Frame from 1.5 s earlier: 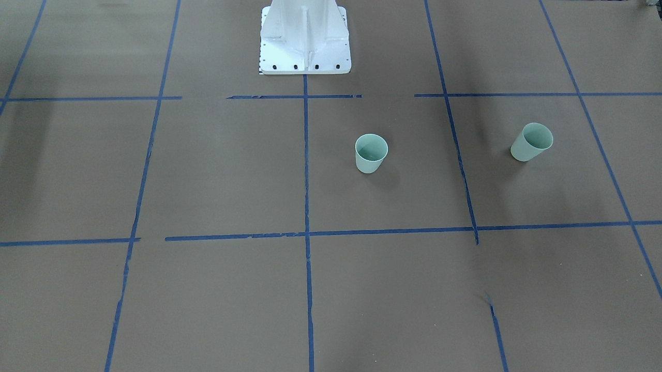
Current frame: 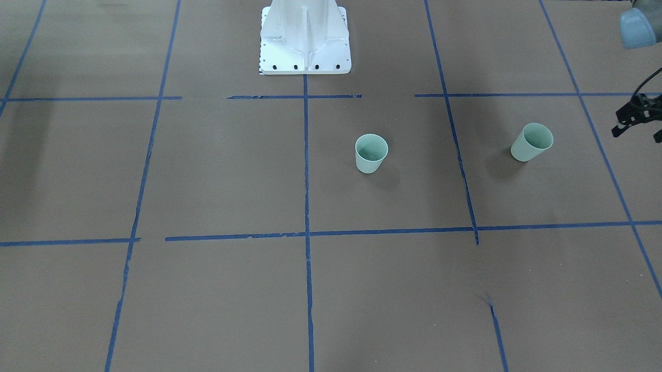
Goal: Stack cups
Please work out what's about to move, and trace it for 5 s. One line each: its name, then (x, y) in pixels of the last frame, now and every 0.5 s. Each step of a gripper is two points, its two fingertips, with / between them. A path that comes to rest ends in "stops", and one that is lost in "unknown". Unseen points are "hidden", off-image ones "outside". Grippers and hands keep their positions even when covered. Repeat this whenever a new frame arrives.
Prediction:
mint green cup: (532, 142) (532, 142) (532, 142) (531, 143) (530, 144) (529, 145) (519, 144) (472, 137) (425, 131) (391, 127) (384, 131)
robot's left gripper: (653, 140)/(615, 135) (571, 143)/(537, 141) (551, 145)/(518, 146) (534, 142)/(502, 143) (519, 143)/(506, 143) (516, 144)/(515, 144) (514, 138)/(513, 138) (476, 133)/(475, 133) (409, 120)/(409, 120) (375, 128)/(374, 128) (367, 131)/(366, 131)

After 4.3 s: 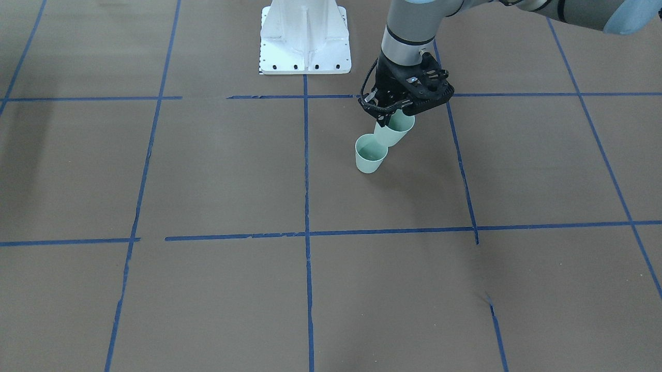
mint green cup: (394, 126) (386, 130) (379, 134) (373, 145) (369, 150) stops
robot's left gripper: (383, 126)/(382, 126) (367, 130)/(366, 131) (367, 133)/(366, 134) (368, 134)/(365, 136) (392, 128)/(360, 143) (445, 129)/(407, 137) (571, 141)/(526, 137) outside/(654, 117) outside outside/(661, 93) outside

